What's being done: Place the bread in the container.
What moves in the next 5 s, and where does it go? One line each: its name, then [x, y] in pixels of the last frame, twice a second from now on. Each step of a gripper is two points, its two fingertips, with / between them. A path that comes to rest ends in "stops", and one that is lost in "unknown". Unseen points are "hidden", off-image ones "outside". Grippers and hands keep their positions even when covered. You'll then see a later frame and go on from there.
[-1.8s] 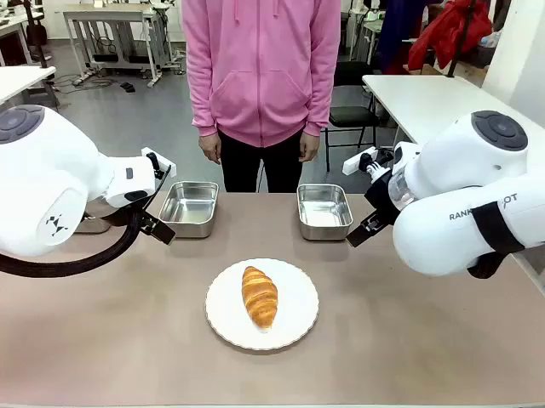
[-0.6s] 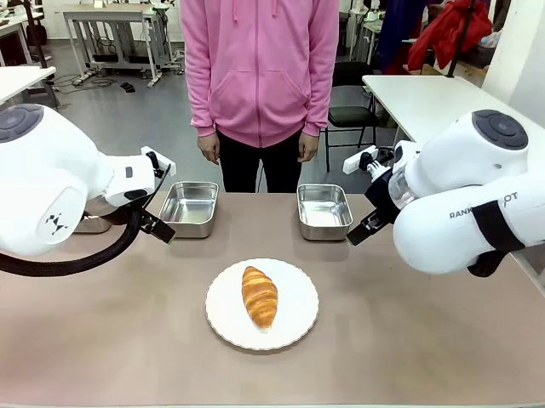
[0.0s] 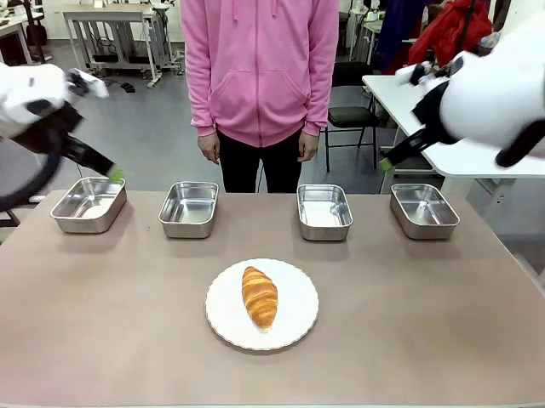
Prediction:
robot's left gripper: [109, 177]/[85, 162] [28, 156]/[23, 141] [26, 157]/[21, 142] outside outside outside outside stops
robot's right gripper: [416, 152]/[388, 165] [475, 138]/[454, 148] [477, 140]/[457, 151] [495, 120]/[476, 128] [507, 100]/[491, 105] [513, 96]/[498, 100] stops

